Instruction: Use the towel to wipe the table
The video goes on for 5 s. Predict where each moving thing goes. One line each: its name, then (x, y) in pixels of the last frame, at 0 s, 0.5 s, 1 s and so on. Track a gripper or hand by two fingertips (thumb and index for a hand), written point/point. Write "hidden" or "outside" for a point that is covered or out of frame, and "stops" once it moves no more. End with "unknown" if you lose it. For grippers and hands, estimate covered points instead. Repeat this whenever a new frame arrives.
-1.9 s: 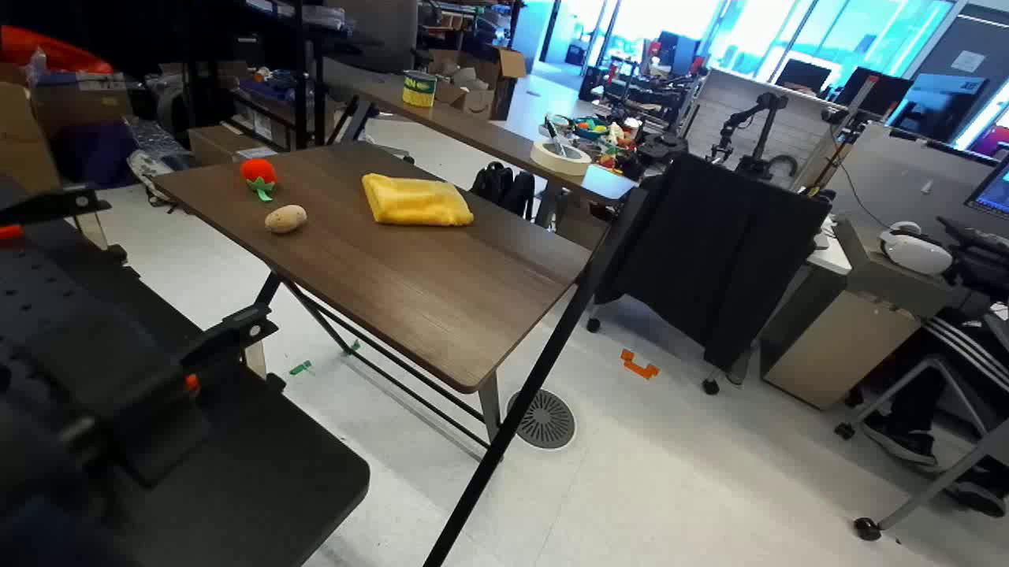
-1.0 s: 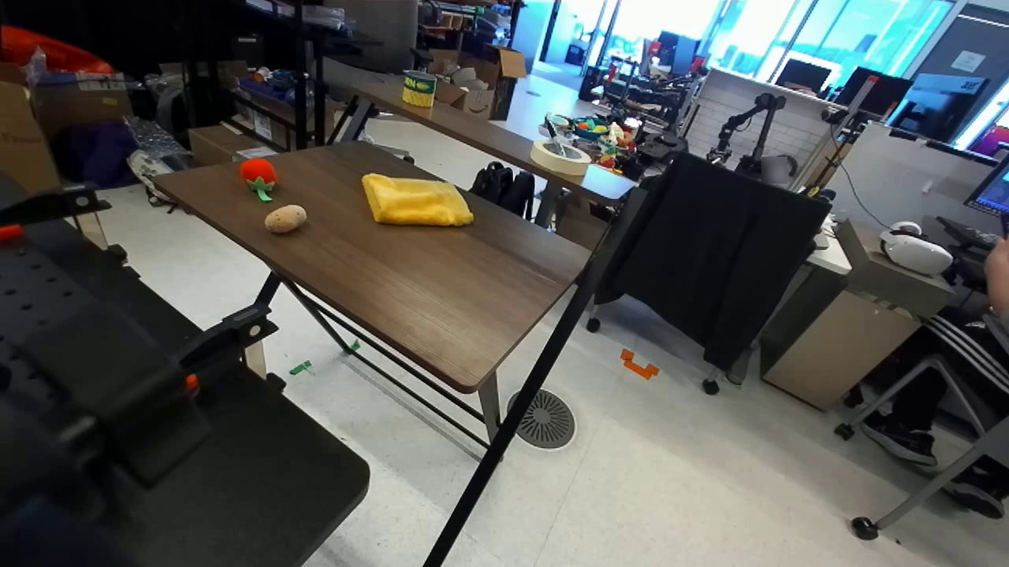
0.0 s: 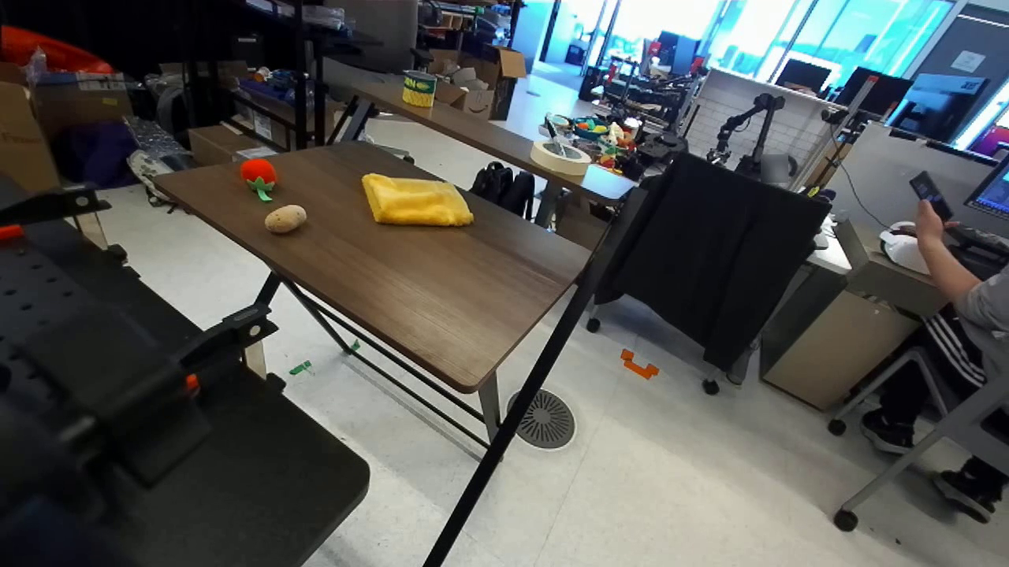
black smartphone: (932, 197) (955, 189) (964, 185) (952, 182) stops
human hand on the left: (929, 202)/(919, 202) (955, 191)/(947, 192) (966, 188)/(958, 188) (952, 187)/(943, 187) stops
gripper: outside outside (279, 18)/outside (295, 34)/(245, 5) (380, 80)/(344, 51) (398, 92)/(365, 64) (398, 91)/(366, 63) (398, 91)/(366, 63) (415, 92)/(379, 68) (449, 103)/(411, 83) (444, 121)/(410, 102)

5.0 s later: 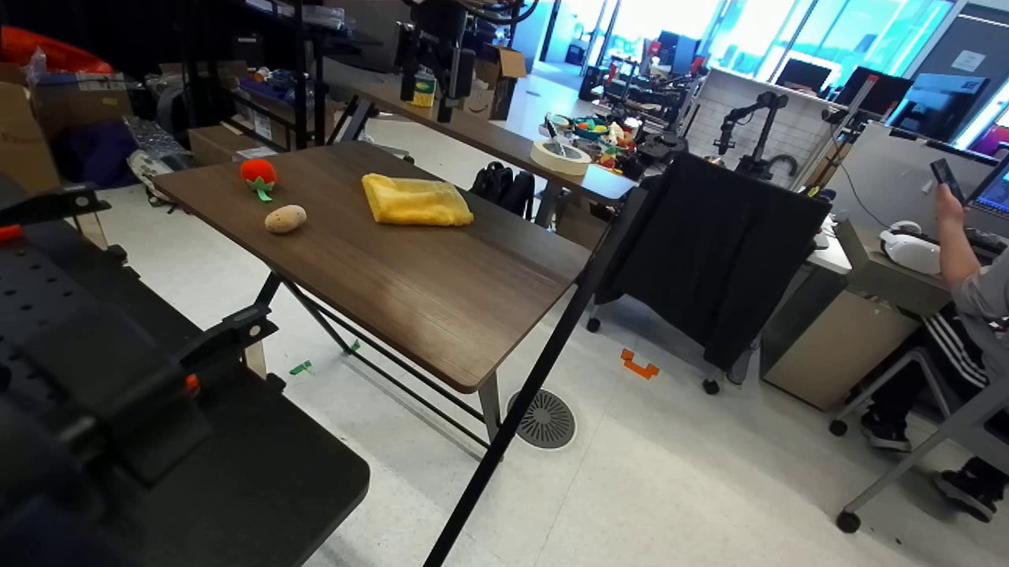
yellow folded towel: (416, 200) (416, 200) (416, 200) (416, 200) (416, 200) (416, 200) (416, 200) (427, 208) (483, 248) (482, 255) (430, 234)
gripper: (444, 121)/(410, 102) (442, 125)/(409, 105) (418, 165)/(392, 149) (414, 202)/(392, 185) (433, 201)/(414, 183) (431, 203)/(412, 185) (420, 209)/(404, 190) (415, 214)/(402, 195) (467, 267)/(462, 245) (476, 283)/(469, 258) (430, 257)/(408, 237)

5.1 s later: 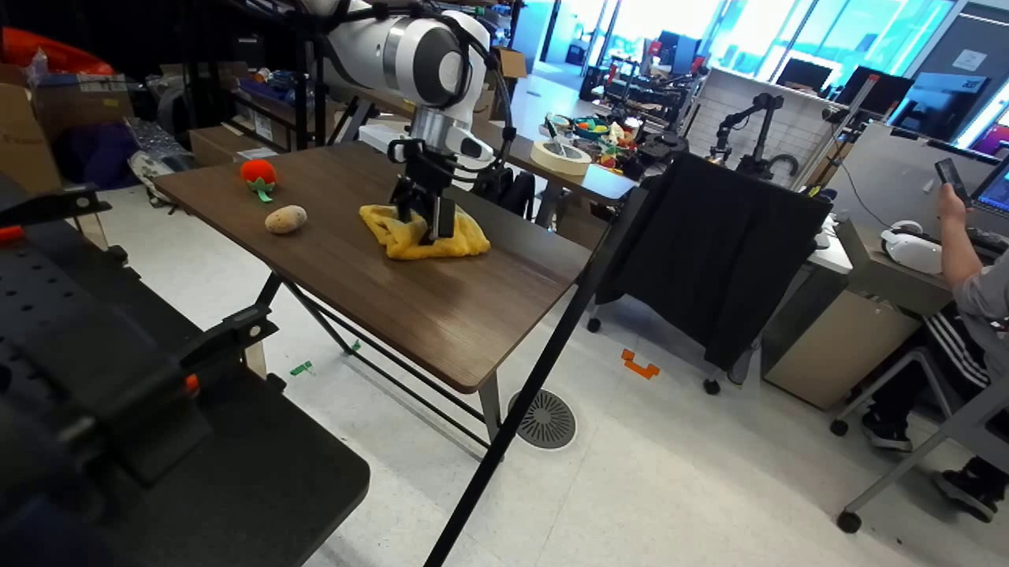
yellow folded towel: (423, 232) (424, 259) (452, 294) (395, 255) (395, 235) (402, 229) (409, 237) (400, 227) (396, 222) (401, 224) (390, 218)
gripper: (424, 256)/(400, 237) (419, 280)/(397, 265) (438, 314)/(427, 297) (385, 276)/(374, 258) (355, 223)/(351, 205) (390, 233)/(400, 217) (384, 233)/(404, 223) (382, 233)/(385, 219) (393, 232)/(375, 215) (403, 236)/(377, 219) (399, 230)/(374, 210)

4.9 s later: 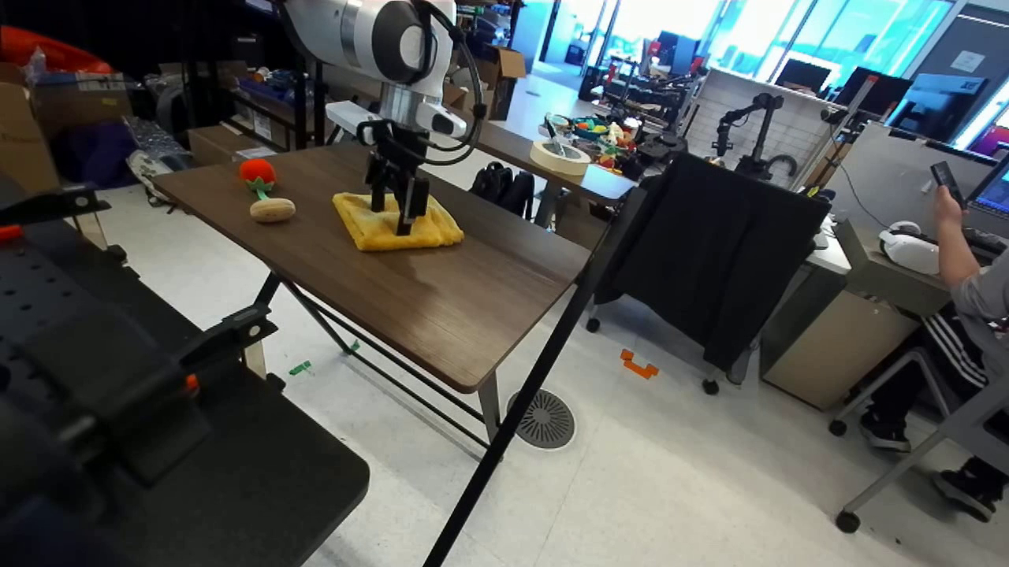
yellow folded towel: (397, 222) (350, 196) (372, 202) (385, 215) (369, 207) (310, 180) (381, 207) (438, 238) stops
red plush tomato: (259, 175) (259, 175) (259, 175) (259, 175) (259, 175) (229, 167) (219, 164) stops
gripper: (402, 234)/(377, 215) (335, 192)/(305, 174) (363, 204)/(339, 187) (378, 224)/(363, 205) (370, 216)/(353, 199) (292, 173)/(272, 162) (368, 197)/(357, 188) (435, 237)/(428, 224) (433, 224)/(424, 210) (426, 170)/(409, 151) (346, 169)/(320, 146)

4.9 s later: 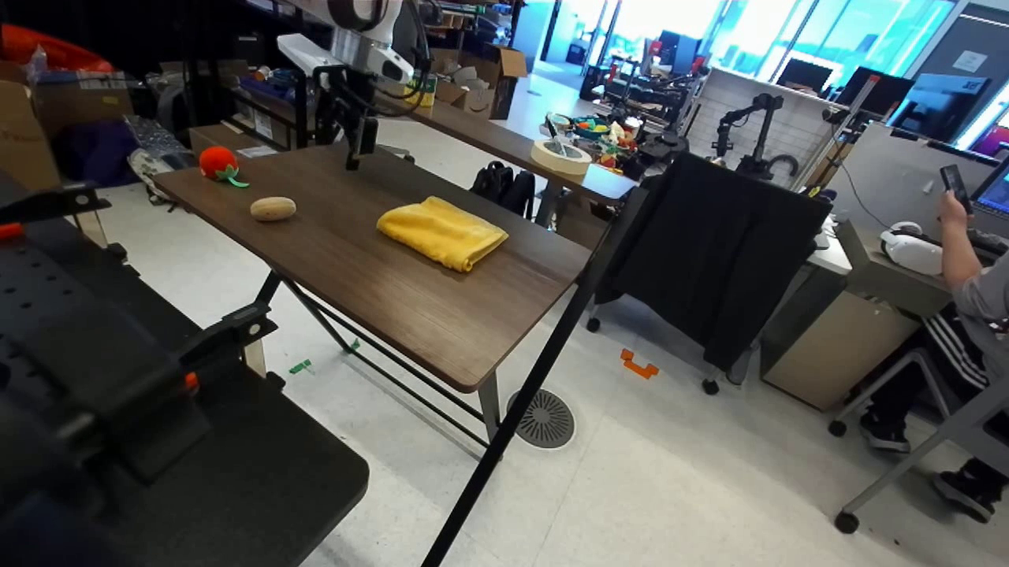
red plush tomato: (219, 164) (219, 164) (219, 164) (219, 164) (219, 164) (219, 164) (218, 162) hidden hidden (285, 288) (223, 288)
gripper: (353, 168)/(328, 145) (349, 171)/(324, 148) (319, 178)/(286, 160) (279, 151)/(237, 141) (266, 142)/(217, 135) (258, 152)/(199, 144) (241, 181)/(194, 170) (229, 171)/(214, 167) (289, 135)/(289, 135) (324, 155)/(313, 148) (333, 161)/(294, 144)

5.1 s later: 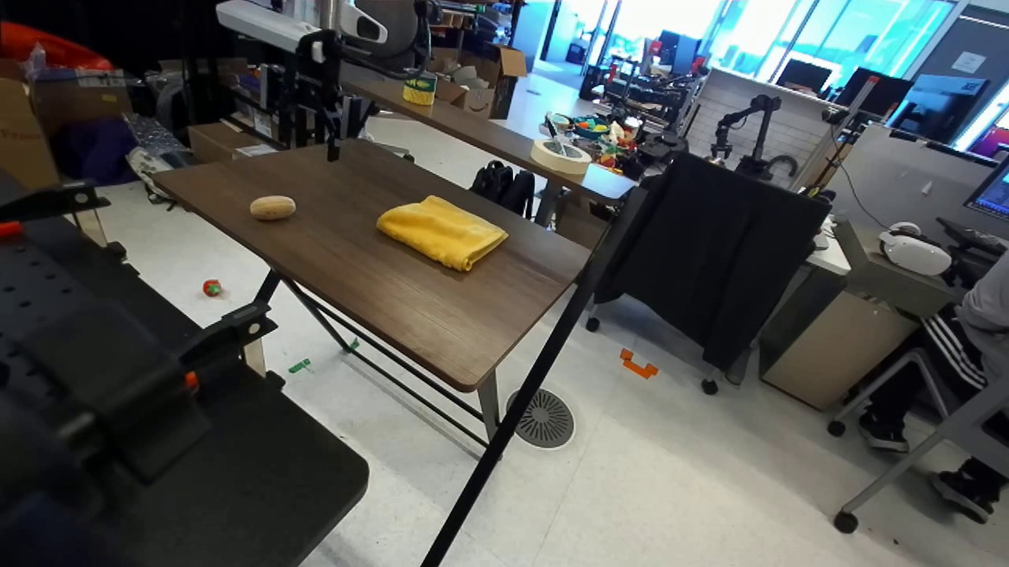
red plush tomato: (213, 288) (151, 290) hidden hidden hidden hidden hidden hidden hidden hidden hidden
tan toy potato: (273, 208) (273, 208) (273, 208) (268, 205) (263, 202) (263, 202) (263, 201) (261, 200) (261, 196) (292, 153) (337, 134)
gray wheeled chair: (966, 414) (966, 414) (963, 411) (951, 405) (934, 399) (898, 392) (878, 384) (862, 379) (851, 376) stops
gripper: (332, 160)/(289, 143) (309, 178)/(260, 162) (296, 218)/(254, 198) (281, 211)/(263, 200) (278, 197)/(275, 195) (292, 182)/(263, 168) (291, 192)/(238, 172) (278, 206)/(232, 191) (263, 204)/(248, 199) (282, 155)/(276, 153) (337, 139)/(334, 136)

